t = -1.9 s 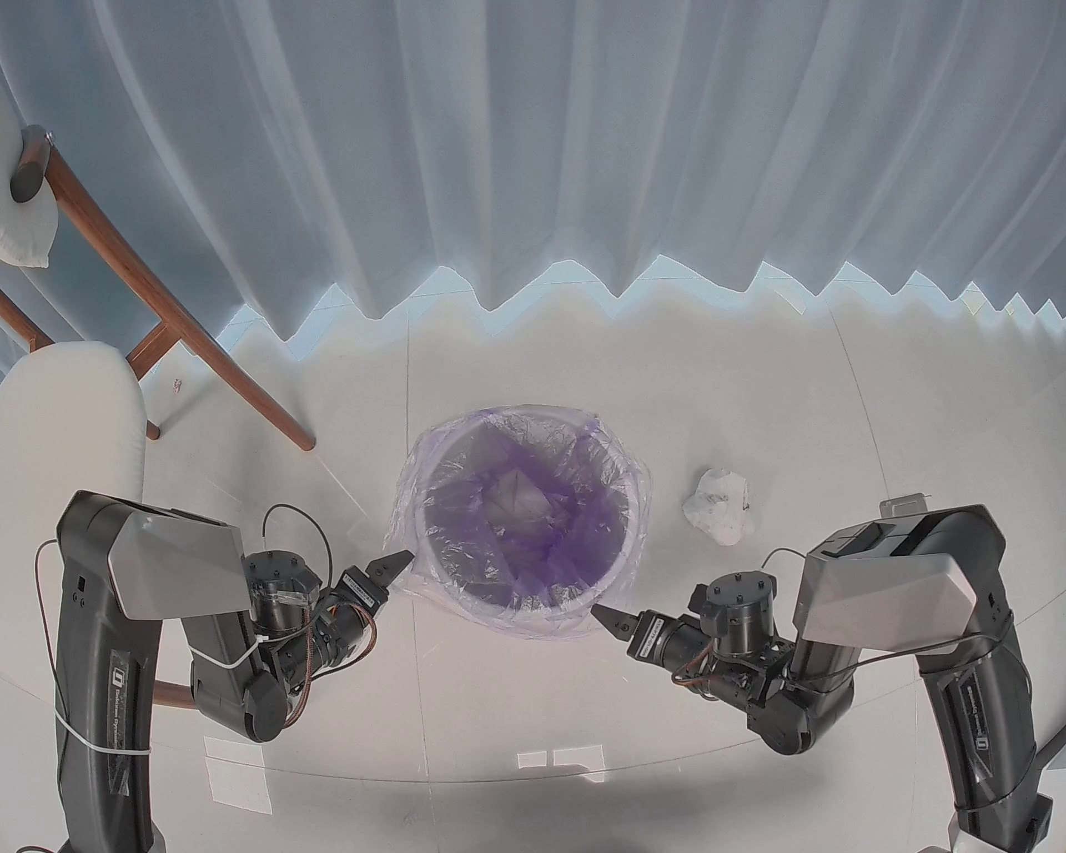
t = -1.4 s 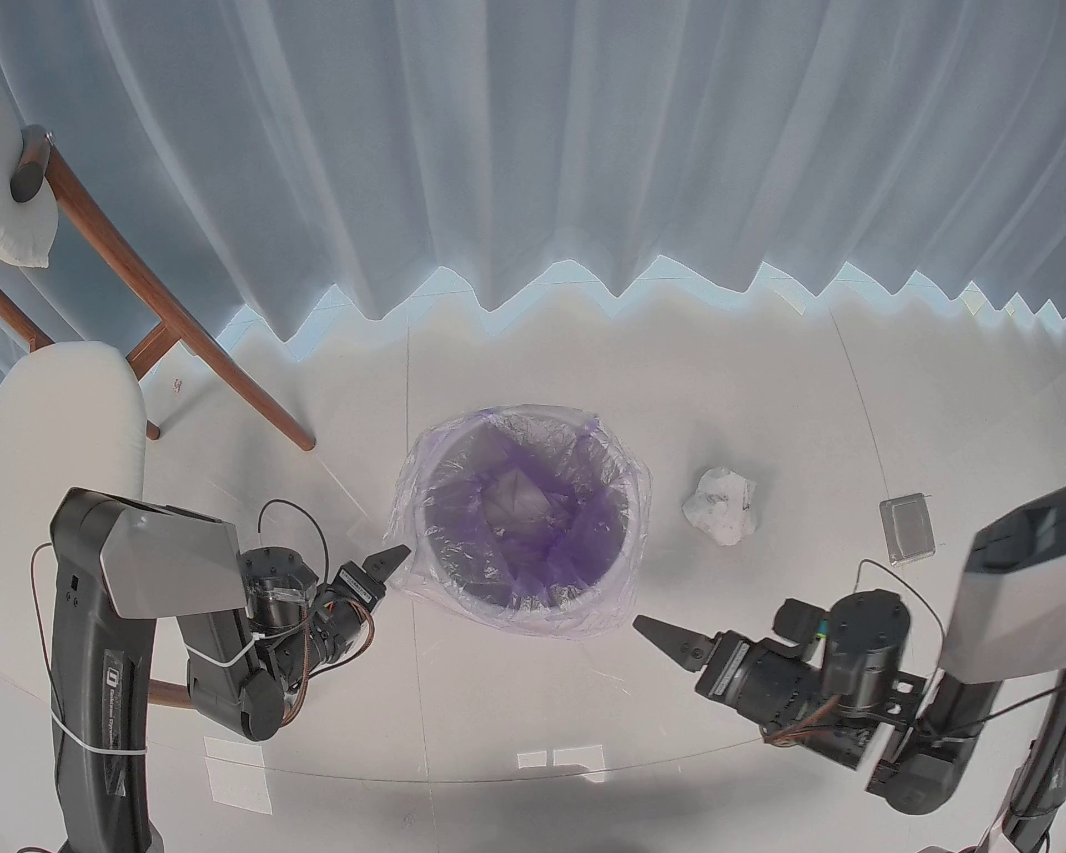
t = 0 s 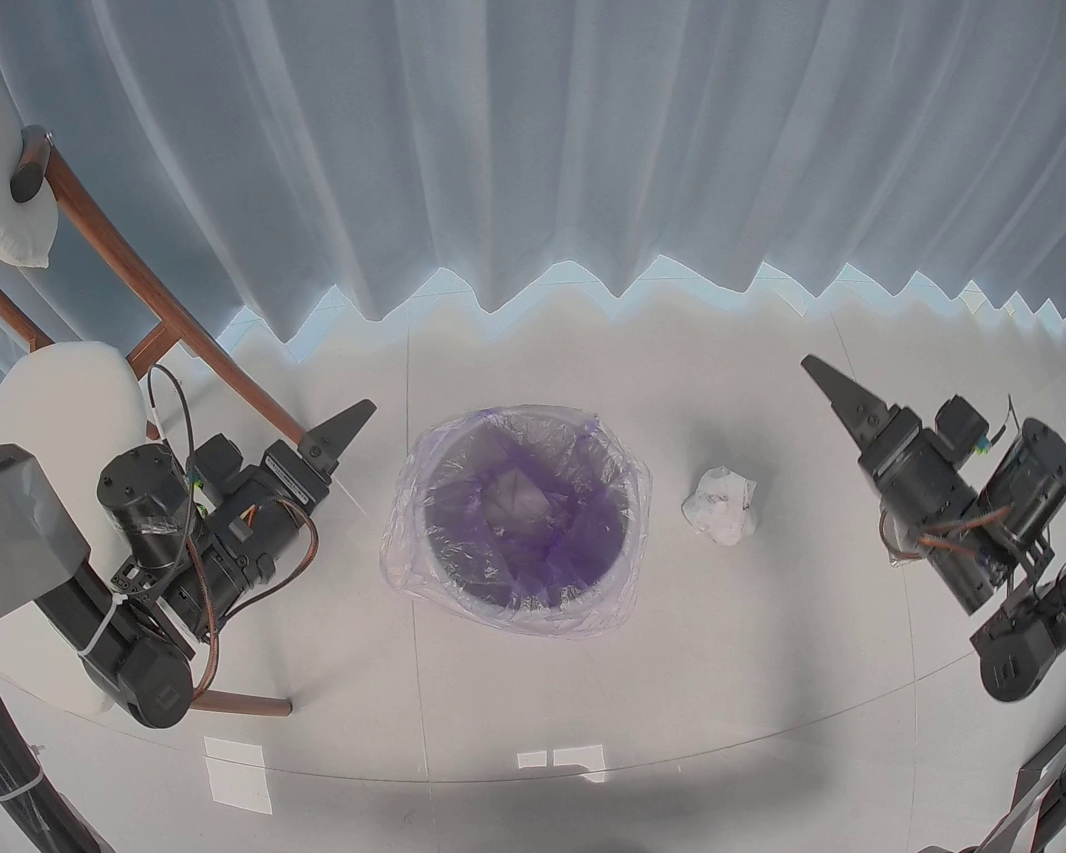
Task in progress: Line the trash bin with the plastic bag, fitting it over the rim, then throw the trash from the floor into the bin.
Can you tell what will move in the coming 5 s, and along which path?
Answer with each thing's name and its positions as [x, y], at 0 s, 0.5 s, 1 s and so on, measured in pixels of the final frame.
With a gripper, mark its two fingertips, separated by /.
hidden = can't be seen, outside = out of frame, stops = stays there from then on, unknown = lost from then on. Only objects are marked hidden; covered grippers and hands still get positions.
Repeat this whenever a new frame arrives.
robot's left gripper: [335, 460]/[369, 407] [316, 425]/[345, 368] [329, 499]/[361, 451] [356, 540]/[388, 498] [387, 509]/[418, 471] [396, 496]/[425, 460] [408, 499]/[421, 484] [417, 505]/[419, 503] [420, 523]/[422, 522] [409, 529]/[423, 511] [385, 514]/[394, 467]
robot's right gripper: [812, 360]/[839, 406] [873, 310]/[894, 366] [916, 313]/[923, 369] [946, 287]/[945, 345] [952, 288]/[950, 347] [949, 297]/[947, 356] [937, 318]/[937, 374] [934, 322]/[935, 377] [929, 330]/[932, 383] [924, 343]/[926, 395] [878, 414]/[890, 459]

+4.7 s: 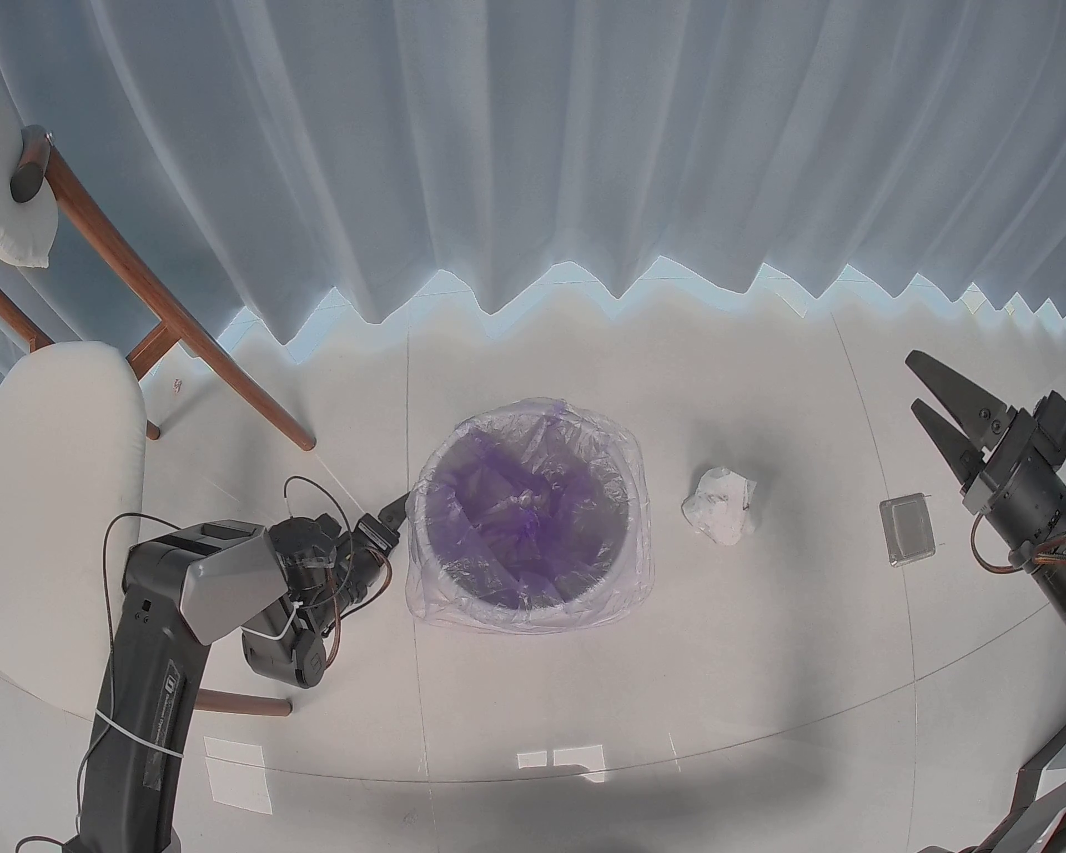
purple plastic bag: [530, 520] [530, 520] [530, 520] [530, 520] [530, 520] [511, 550] [515, 584] [551, 562] [578, 541] [594, 518] [610, 510]
round trash bin: [526, 516] [526, 516] [526, 516] [526, 516] [526, 516] [510, 546] [514, 578] [550, 562] [576, 538] [591, 520] [608, 510]
robot's left gripper: [396, 531]/[417, 493] [383, 508]/[392, 462] [385, 512]/[397, 467] [387, 514]/[399, 470] [388, 519]/[403, 476] [389, 521]/[406, 480] [389, 523]/[407, 483] stops
robot's right gripper: [911, 368]/[915, 415] [849, 442]/[859, 496] [748, 490]/[777, 544] [658, 540]/[716, 574] [573, 566]/[643, 593] [556, 578]/[605, 595] [604, 566]/[615, 565] [629, 506]/[639, 503] [596, 510]/[663, 494] [615, 437]/[679, 446] [650, 446]/[713, 443]

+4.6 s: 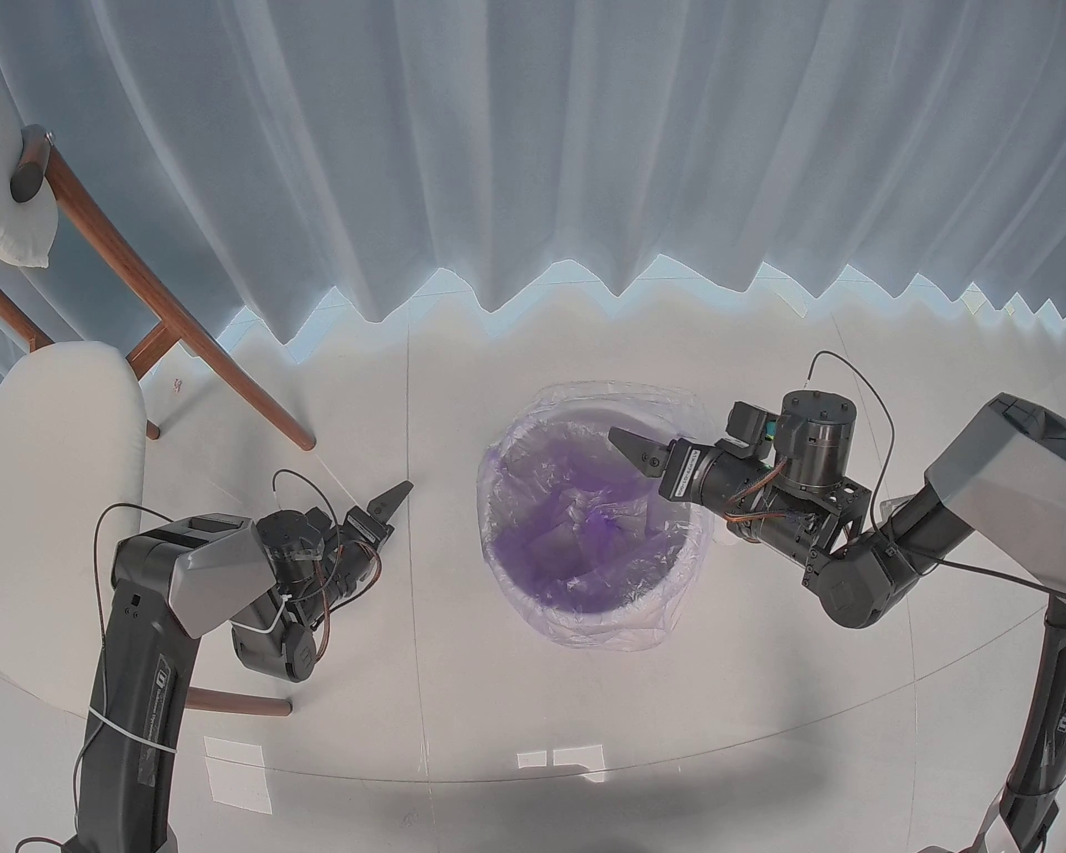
purple plastic bag: [596, 513] [614, 510] [631, 506] [645, 503] [645, 503] [645, 503] [645, 503] [641, 502] [629, 499] [643, 508] [644, 508]
round trash bin: [593, 516] [612, 509] [631, 501] [646, 495] [646, 495] [646, 495] [646, 495] [643, 495] [633, 497] [646, 503] [646, 503]
robot's left gripper: [391, 527]/[409, 487] [391, 527]/[410, 487] [391, 526]/[410, 487] [392, 527]/[410, 487] [413, 541]/[436, 506] [487, 555]/[529, 537] [484, 479]/[522, 456] [503, 499]/[542, 480] [501, 499]/[540, 479] [510, 483]/[545, 463] [493, 477]/[522, 452]
robot's right gripper: [618, 436]/[682, 445] [657, 450]/[720, 443] [688, 446]/[751, 427] [726, 395]/[778, 405] [805, 444]/[833, 489] [908, 499]/[918, 557] [940, 472]/[942, 533] [952, 459]/[951, 521] stops

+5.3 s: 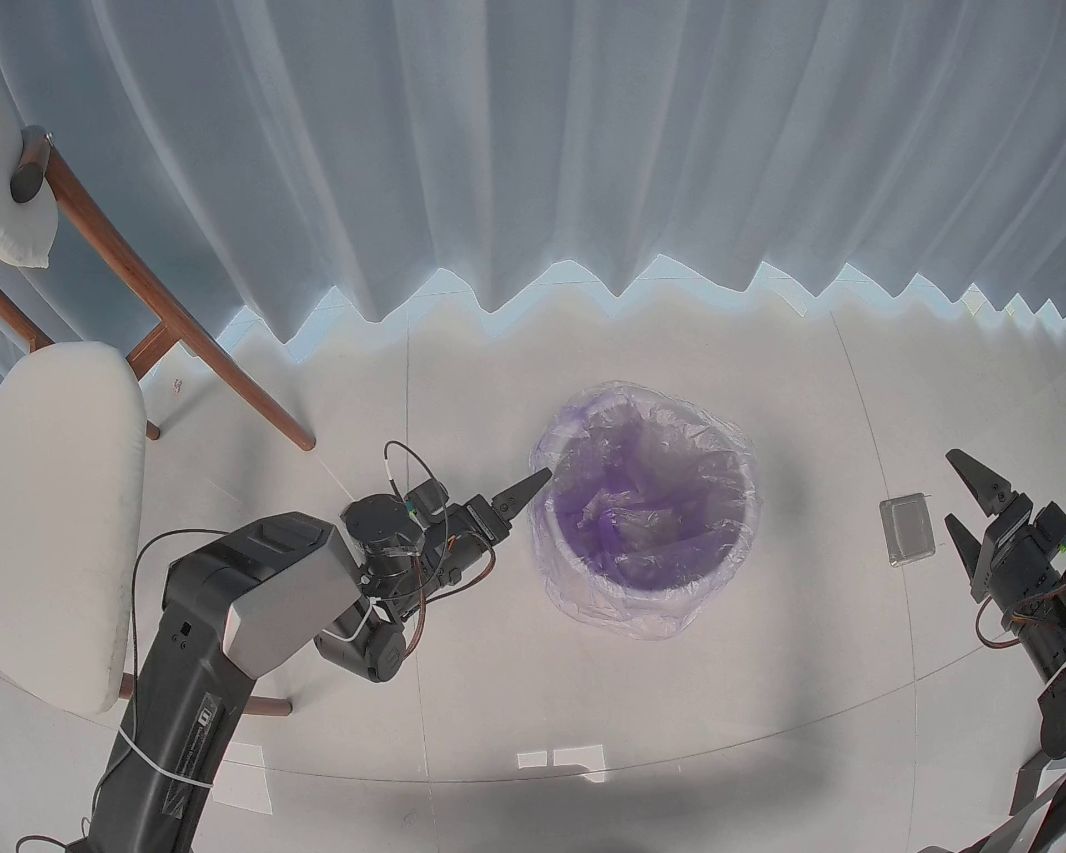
purple plastic bag: [645, 508] [640, 520] [636, 532] [633, 540] stops
round trash bin: [646, 503] [644, 516] [641, 529] [640, 536] stops
robot's left gripper: [512, 496]/[542, 474] [507, 491]/[536, 468] [494, 469]/[522, 439] [495, 486]/[529, 448] [468, 509]/[518, 485] [486, 516]/[533, 497] [500, 520]/[548, 506] [536, 516]/[538, 516] [523, 506]/[525, 505] [511, 491]/[513, 490] [491, 458]/[493, 457]
robot's right gripper: [951, 460]/[948, 524] [950, 461]/[948, 525] [948, 464]/[947, 528] [948, 464]/[947, 528] [945, 469]/[945, 534] [944, 471]/[942, 536] [943, 471]/[941, 537] [943, 471]/[941, 537] [939, 475]/[938, 541] [883, 530]/[893, 587] [729, 545]/[783, 577]

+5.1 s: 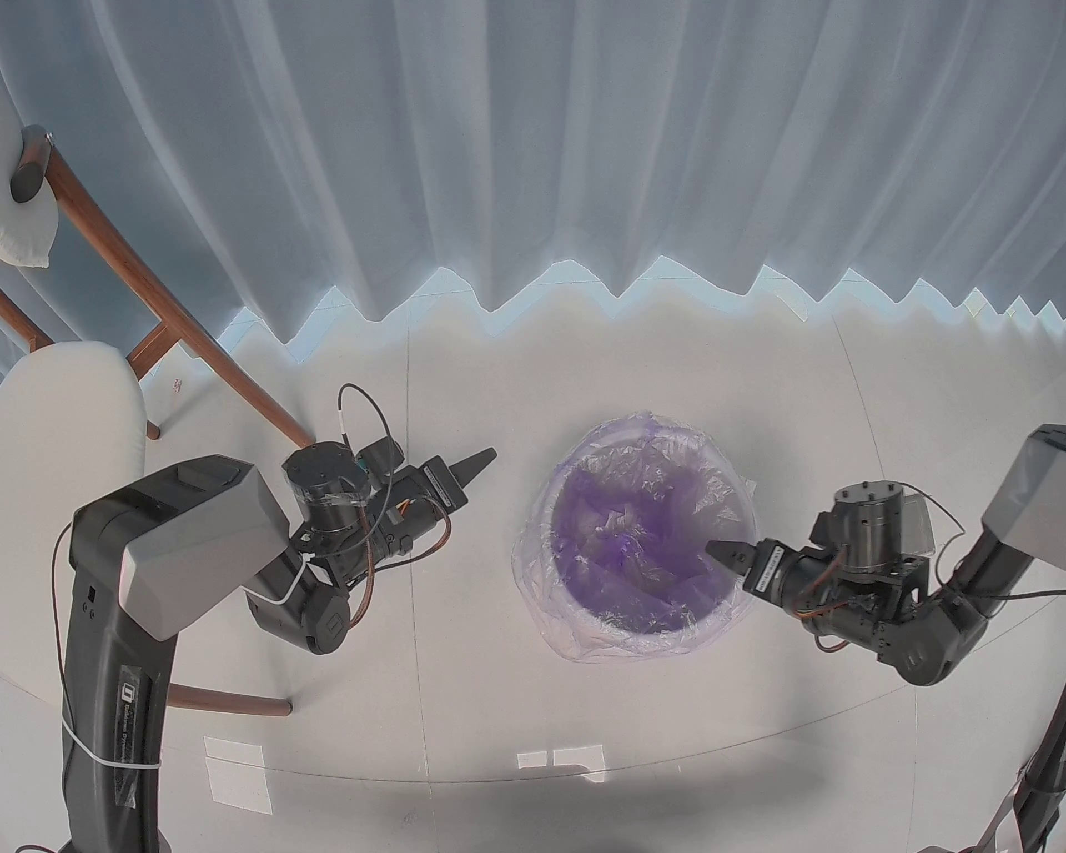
purple plastic bag: [641, 540] [628, 533] [585, 573] [555, 605] [560, 608] [563, 608] [563, 608] [563, 608] [563, 608] [570, 610] [576, 610]
round trash bin: [646, 536] [631, 531] [586, 575] [558, 606] [561, 610] [561, 610] [561, 610] [561, 610] [561, 610] [570, 612] [574, 613]
robot's left gripper: [491, 457]/[493, 455] [494, 449]/[496, 447] [468, 419]/[469, 417] [466, 415]/[468, 413] [462, 432]/[464, 431] [439, 475]/[442, 475] [423, 501]/[426, 501] [405, 519]/[448, 523] [412, 539]/[455, 543] [425, 552]/[468, 556] [437, 558]/[472, 545]
robot's right gripper: [710, 551]/[769, 579] [702, 561]/[718, 565] [669, 553]/[678, 552] [615, 569]/[647, 560] [629, 554]/[694, 539] [736, 555]/[785, 571] [880, 523]/[902, 572] [939, 495]/[945, 556] stops

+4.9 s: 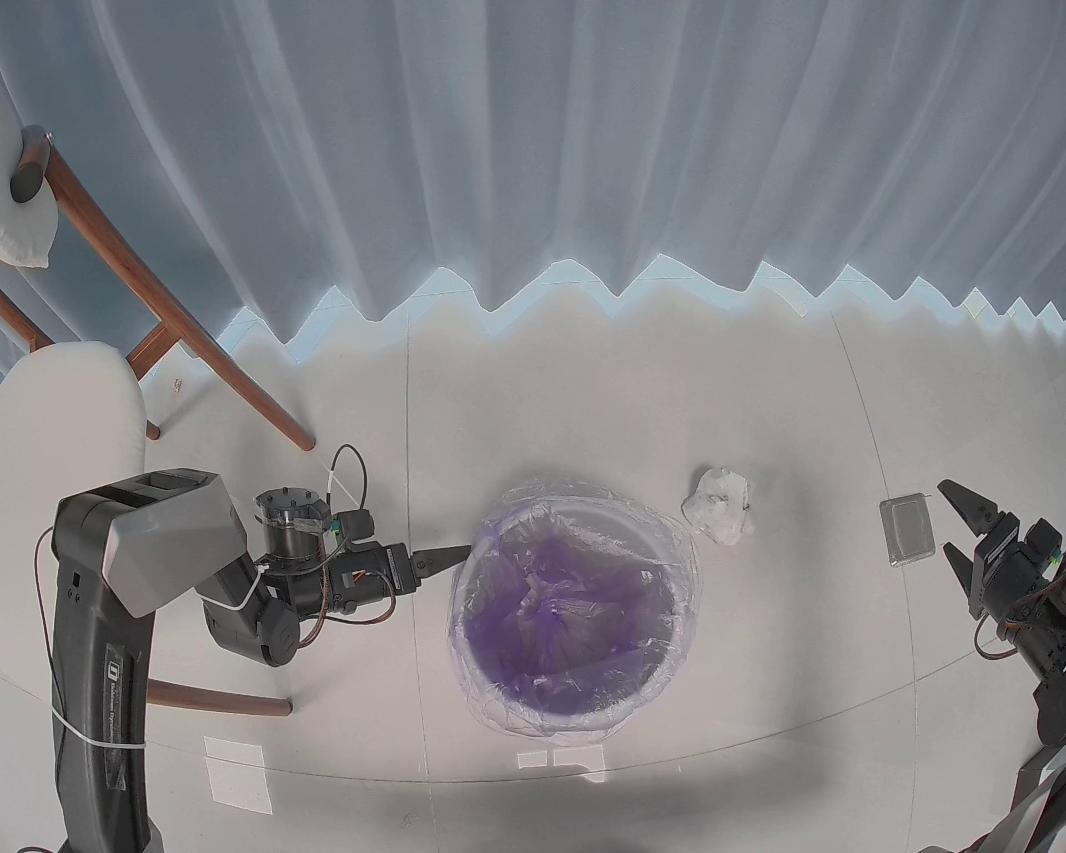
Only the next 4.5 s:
robot's left gripper: [435, 559]/[472, 551] [452, 548]/[471, 523] [470, 566]/[482, 531] [474, 564]/[485, 535] [476, 545]/[477, 541] [476, 543]/[477, 540] [475, 542]/[476, 539] [454, 535]/[455, 533] [453, 553]/[464, 523] [477, 567]/[491, 533]

